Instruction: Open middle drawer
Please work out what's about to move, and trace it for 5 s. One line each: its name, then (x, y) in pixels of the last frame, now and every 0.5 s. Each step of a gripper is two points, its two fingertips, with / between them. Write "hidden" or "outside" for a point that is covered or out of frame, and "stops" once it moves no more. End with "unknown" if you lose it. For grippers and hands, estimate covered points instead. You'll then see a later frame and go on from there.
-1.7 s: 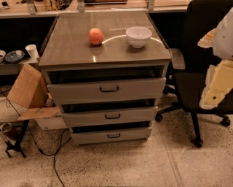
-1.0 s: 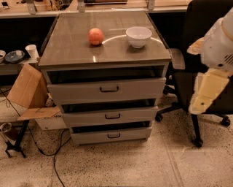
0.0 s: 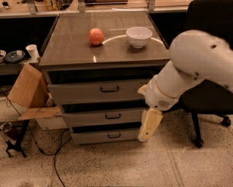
robot gripper: (142, 139)/(139, 91) (126, 145)/(127, 99) (110, 151)/(116, 107) (110, 149)/(116, 106) (110, 141)/(116, 103) (110, 138)/(117, 106) (113, 137)/(121, 110) (115, 135)/(124, 110) (112, 131)/(122, 107) (109, 129)/(119, 105) (107, 127)/(117, 105)

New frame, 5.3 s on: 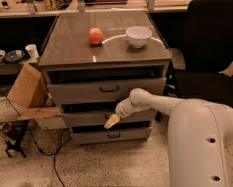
gray drawer with black handle: (110, 115) (110, 115) (110, 117) (110, 119) (110, 121) (110, 121) (110, 122) (110, 125) (110, 127) stops
robot gripper: (106, 127)/(115, 106) (107, 125)/(114, 108) (108, 125)/(115, 111) (110, 127)/(116, 113) (111, 132)/(119, 115) (113, 137)/(121, 118) (116, 139)/(124, 120) (120, 139)/(126, 125) (123, 145)/(130, 129) (127, 150)/(133, 130) (130, 153)/(136, 134)

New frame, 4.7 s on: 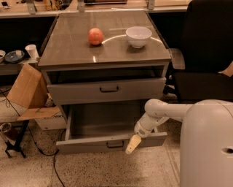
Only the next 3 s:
gray drawer with black handle: (110, 127) (110, 129) (111, 131) (111, 134) (111, 137) stops
robot gripper: (128, 152)/(134, 131) (132, 153)/(137, 135) (135, 154)/(139, 140) (138, 155)/(141, 143) (140, 160)/(142, 146) (141, 168)/(144, 148) (143, 172)/(144, 147)

